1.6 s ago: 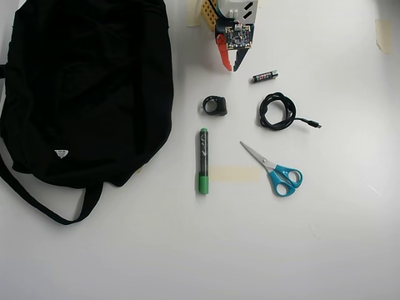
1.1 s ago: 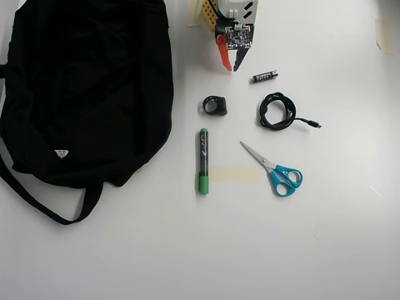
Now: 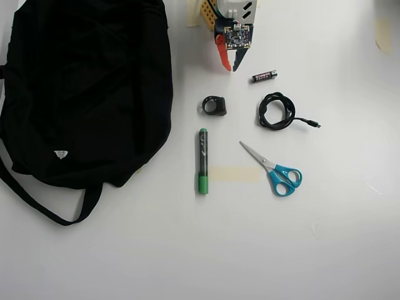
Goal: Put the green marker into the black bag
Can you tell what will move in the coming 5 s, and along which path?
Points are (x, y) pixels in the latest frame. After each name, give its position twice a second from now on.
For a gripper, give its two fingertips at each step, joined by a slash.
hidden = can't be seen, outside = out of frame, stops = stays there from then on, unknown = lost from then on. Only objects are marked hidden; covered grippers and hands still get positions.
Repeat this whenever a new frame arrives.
gripper: (232, 71)/(232, 71) (232, 71)/(232, 71) (232, 71)/(232, 71) (232, 71)/(232, 71) (232, 71)/(232, 71) (233, 72)/(233, 72) (237, 87)/(237, 87) (246, 95)/(246, 95) (254, 97)/(254, 97) (259, 116)/(259, 116) (251, 149)/(251, 149)

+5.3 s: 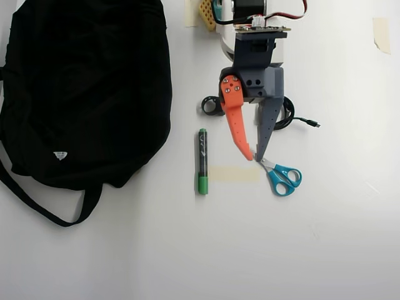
gripper: (254, 167)/(254, 167) (242, 194)/(242, 194) (237, 203)/(237, 203) (232, 202)/(232, 202) (229, 168)/(229, 168) (224, 150)/(224, 150) (225, 136)/(225, 136) (228, 136)/(228, 136) (227, 136)/(227, 136) (224, 146)/(214, 151) (212, 147)/(196, 155)

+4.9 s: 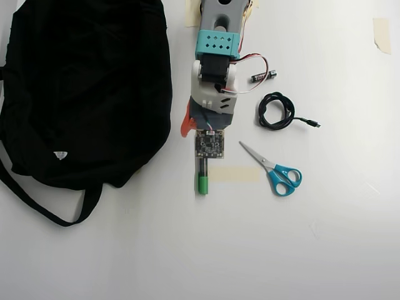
green marker: (203, 161) (203, 161) (203, 161) (203, 161) (203, 161) (203, 161) (203, 161) (206, 161) (211, 161) (213, 159) (218, 157)
gripper: (211, 147)/(196, 154) (207, 146)/(191, 155) (209, 153)/(191, 163) (218, 151)/(200, 163) (218, 154)/(200, 165) (217, 156)/(200, 167) (217, 157)/(204, 165) (217, 157)/(211, 160) (217, 157)/(213, 159) (217, 157)/(214, 159) (221, 153)/(217, 155)

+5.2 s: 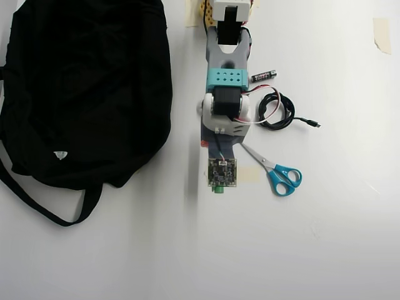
green marker: (221, 157) (224, 144) (218, 111) (195, 81) (140, 60) (116, 58) (100, 60) (91, 62) stops
gripper: (223, 154)/(219, 156) (224, 143)/(221, 145) (222, 111)/(218, 113) (205, 87)/(200, 88) (151, 71)/(146, 70) (85, 53)/(81, 50) (91, 62)/(78, 52) (219, 124)/(202, 128) (252, 101)/(251, 101) (247, 79)/(247, 79) (239, 75)/(239, 75)

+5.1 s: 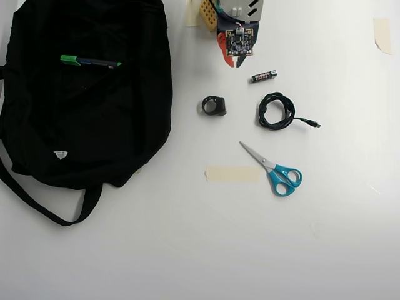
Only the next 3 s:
gripper: (237, 73)/(237, 73) (228, 77)/(228, 77) (227, 72)/(227, 72) stops

